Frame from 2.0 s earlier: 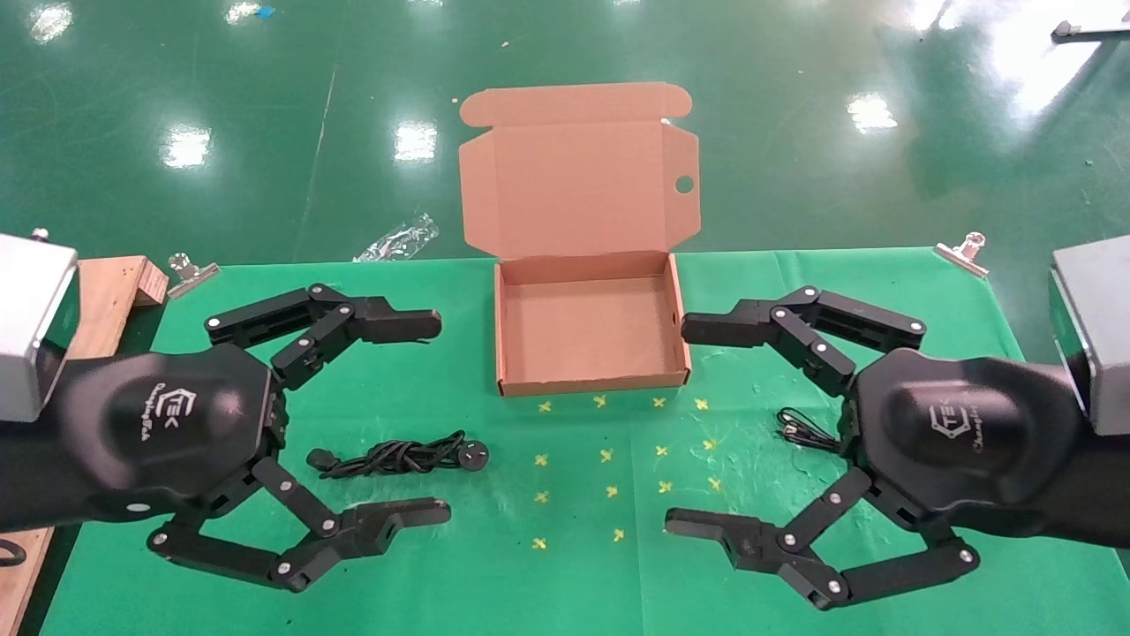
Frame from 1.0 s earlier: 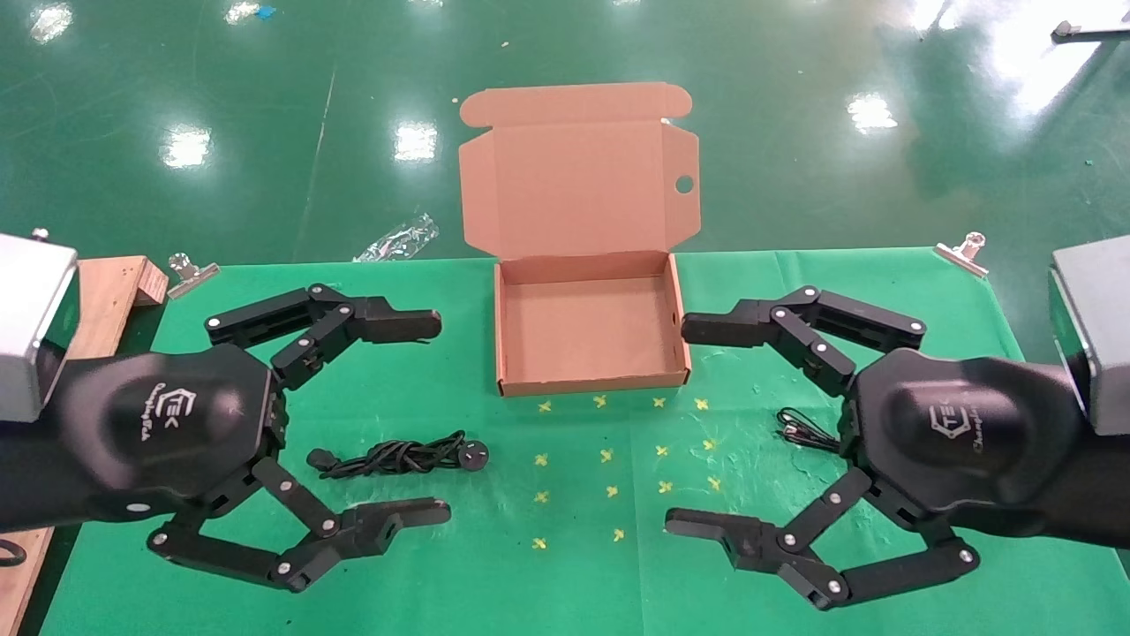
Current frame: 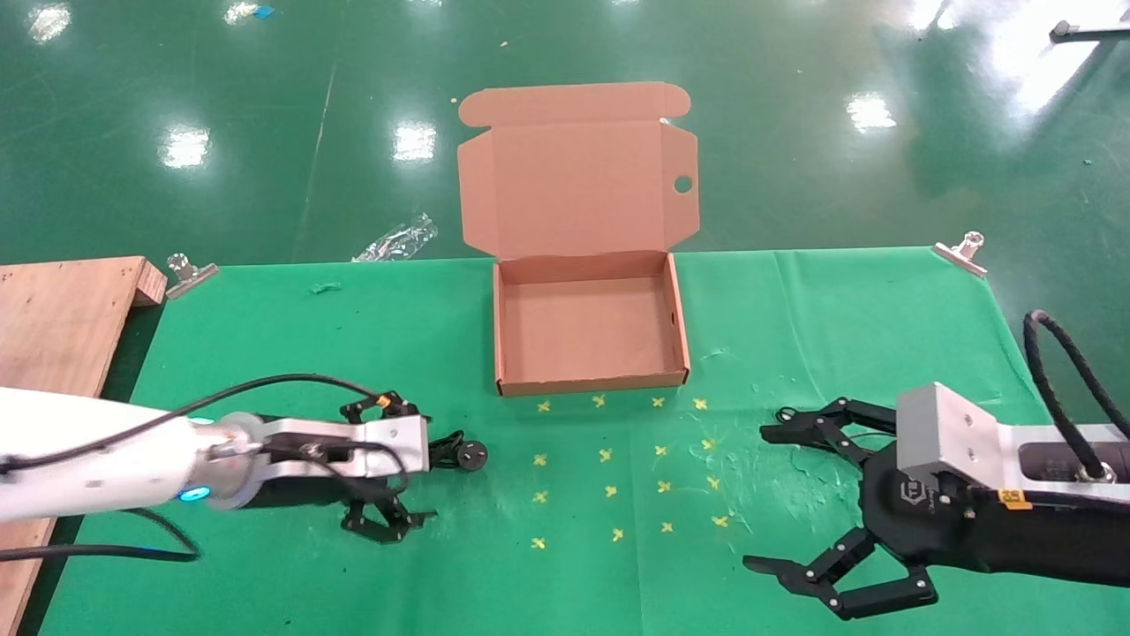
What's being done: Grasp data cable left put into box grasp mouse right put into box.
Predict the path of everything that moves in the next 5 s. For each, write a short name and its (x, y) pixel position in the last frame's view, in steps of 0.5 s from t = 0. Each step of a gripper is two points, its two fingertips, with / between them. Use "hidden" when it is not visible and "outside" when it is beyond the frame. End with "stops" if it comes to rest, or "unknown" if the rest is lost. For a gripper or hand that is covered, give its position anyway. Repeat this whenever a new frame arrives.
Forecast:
black bundled data cable: (399, 456) (399, 456) (399, 456) (399, 456) (399, 456) (399, 456) (399, 456) (400, 453) (404, 444) (399, 443) (484, 339)
black wired mouse: hidden hidden hidden hidden hidden (985, 481) (985, 481) (985, 481) (985, 481) (984, 481) (907, 418)
robot's left gripper: (397, 508)/(398, 437) (384, 480)/(376, 415) (405, 487)/(395, 422) (412, 480)/(400, 417) (412, 480)/(400, 416) (412, 480)/(400, 417) (412, 480)/(401, 417) (413, 474)/(404, 424) (414, 461)/(409, 435) (411, 446)/(408, 430) (522, 339)/(517, 323)
robot's right gripper: (766, 545)/(777, 445) (769, 556)/(779, 458) (771, 561)/(782, 466) (829, 562)/(839, 476) (869, 505)/(877, 435) (880, 471)/(890, 408) (884, 467)/(895, 405) (880, 461)/(888, 411) (877, 449)/(881, 423) (876, 425)/(877, 418) (895, 342)/(896, 338)

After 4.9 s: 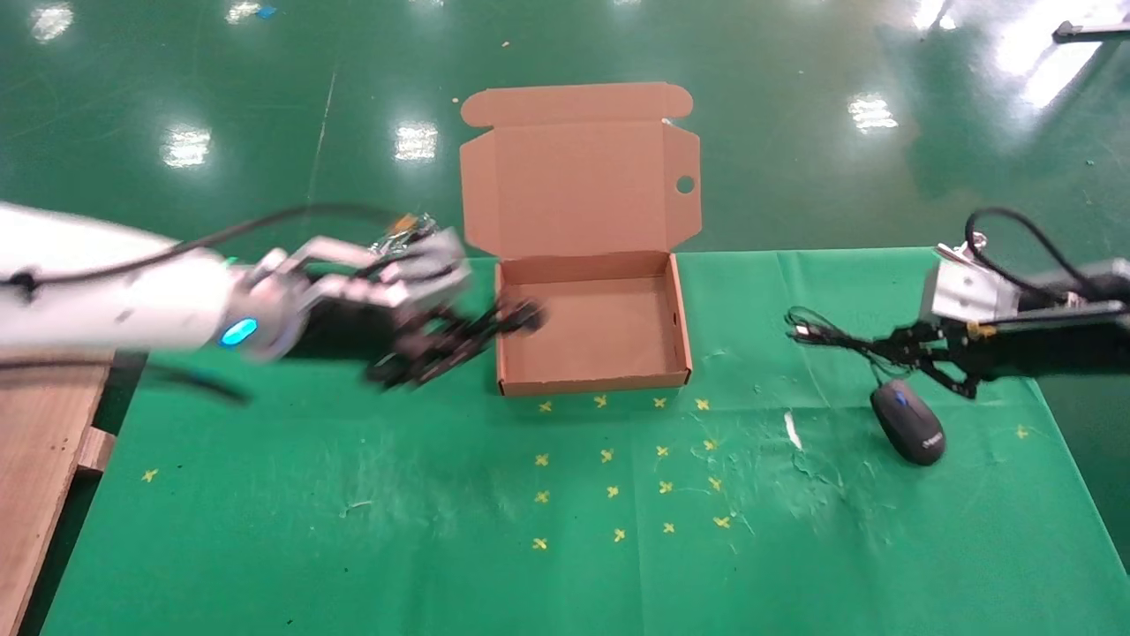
black bundled data cable: (457, 343) (591, 322) stops
black wired mouse: (906, 420) (909, 410) (851, 362) (730, 333) (610, 303) (565, 292) (572, 292) stops
robot's left gripper: (488, 359)/(484, 343) (590, 328)/(586, 312) (574, 303)/(569, 284) (414, 215)/(392, 181) (387, 217)/(351, 167) (386, 219)/(346, 164) (387, 219)/(347, 164) (387, 219)/(347, 164) (387, 219)/(347, 164) (390, 231)/(351, 177) (424, 313)/(386, 265)
robot's right gripper: (887, 355)/(888, 351) (937, 324)/(937, 320) (916, 284)/(917, 280) (766, 203)/(767, 198) (637, 241)/(636, 237) (661, 302)/(661, 299) (660, 302)/(660, 289) (646, 318)/(651, 278) (639, 337)/(657, 268) (651, 361)/(676, 272) (684, 429)/(702, 309)

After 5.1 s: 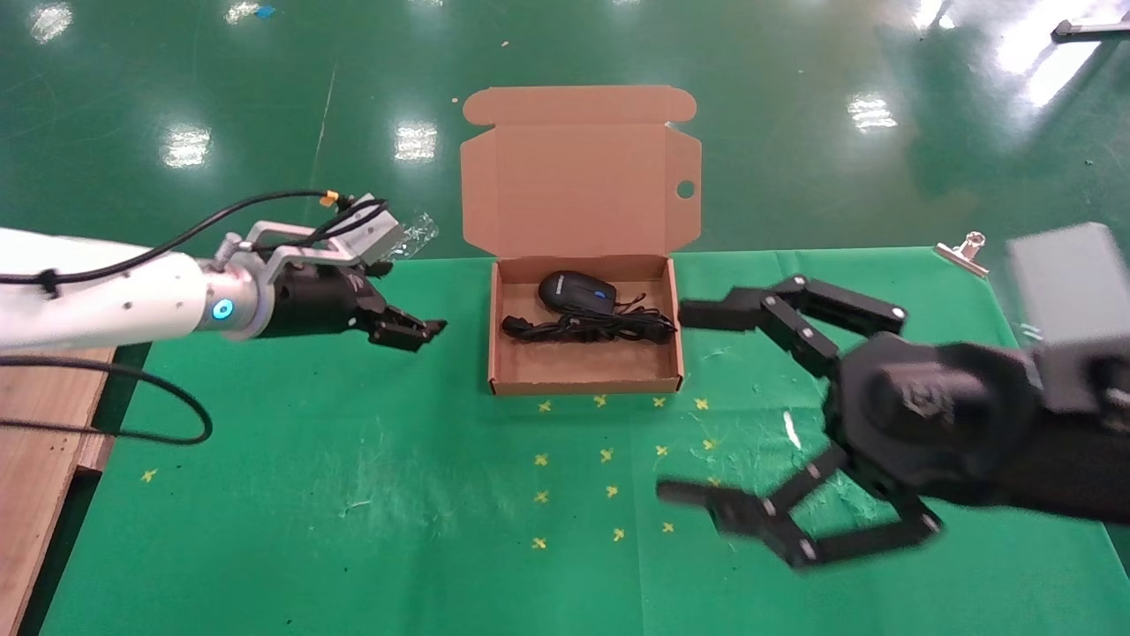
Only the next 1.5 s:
robot's left gripper: (433, 328)/(395, 280) (472, 382)/(439, 327) (483, 420)/(459, 340) (432, 497)/(428, 352)
robot's right gripper: (692, 449)/(707, 320) (707, 488)/(716, 342) stops

